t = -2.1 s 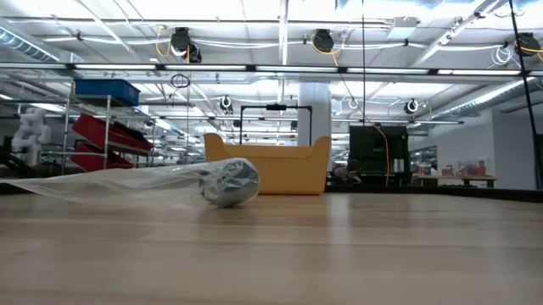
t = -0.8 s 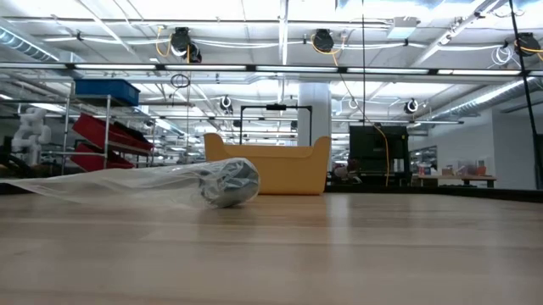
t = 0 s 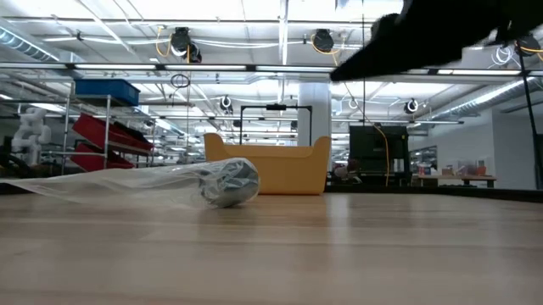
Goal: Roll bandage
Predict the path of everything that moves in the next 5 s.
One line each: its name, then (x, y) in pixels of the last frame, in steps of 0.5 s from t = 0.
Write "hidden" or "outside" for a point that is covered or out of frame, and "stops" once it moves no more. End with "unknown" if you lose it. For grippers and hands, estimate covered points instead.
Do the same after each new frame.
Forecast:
red bandage: hidden (253, 17) (250, 23) (251, 36) (259, 36) (258, 29) (256, 20) (255, 11) hidden hidden hidden

